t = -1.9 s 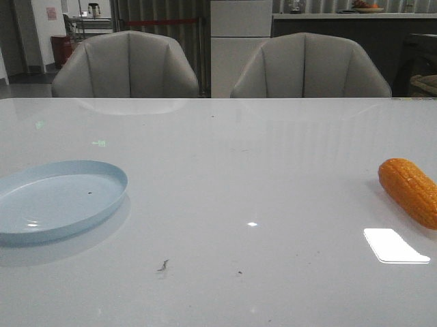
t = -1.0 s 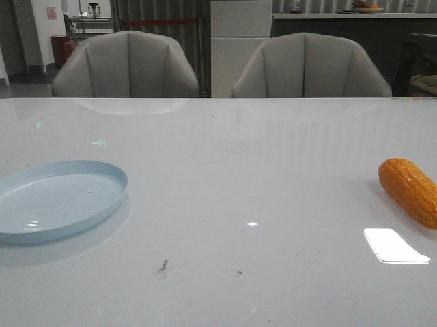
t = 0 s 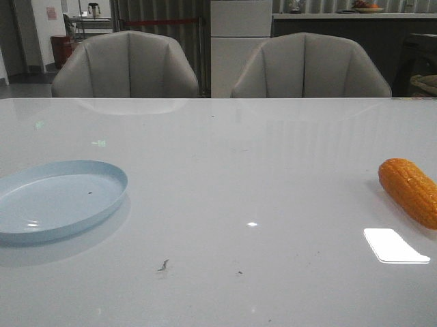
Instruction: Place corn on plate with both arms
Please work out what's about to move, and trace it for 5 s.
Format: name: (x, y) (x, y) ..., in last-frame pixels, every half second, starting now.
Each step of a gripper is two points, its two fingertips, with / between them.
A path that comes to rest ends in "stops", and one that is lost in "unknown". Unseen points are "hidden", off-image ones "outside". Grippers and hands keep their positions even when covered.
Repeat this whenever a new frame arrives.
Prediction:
light blue plate: (53, 201) (53, 201) (53, 201) (53, 201) (53, 201) (53, 201) (56, 199) (89, 136) (188, 130) (222, 192) (224, 203)
robot's left gripper: outside outside outside outside outside outside outside (26, 134)/(35, 132) (124, 123)/(132, 121) (160, 187)/(171, 185) (163, 163)/(185, 161)

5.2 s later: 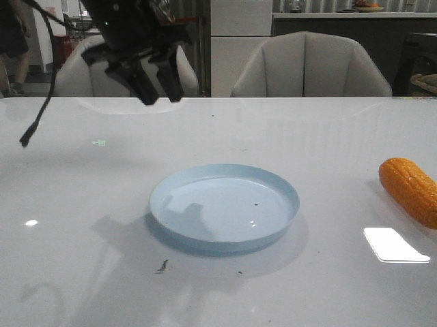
orange corn cob: (412, 193) (412, 193) (412, 193) (412, 193) (413, 193) (413, 190) (387, 177) (295, 179) (238, 183) (234, 191) (231, 196)
robot's left gripper: (162, 112)/(183, 110) outside outside outside stops
robot's right gripper: outside outside outside outside (411, 154)/outside (396, 203)/outside (380, 169)/(415, 170) (258, 139)/(289, 135) (206, 204)/(239, 195) (197, 152)/(237, 142) outside

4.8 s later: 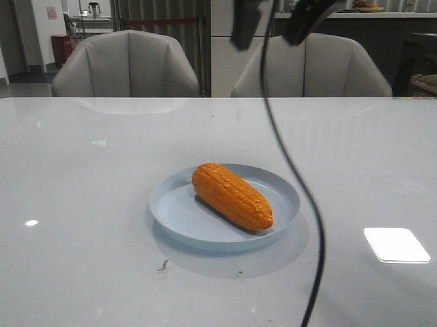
robot's right gripper: (243, 42)/(286, 40) outside outside outside outside outside outside outside outside outside outside

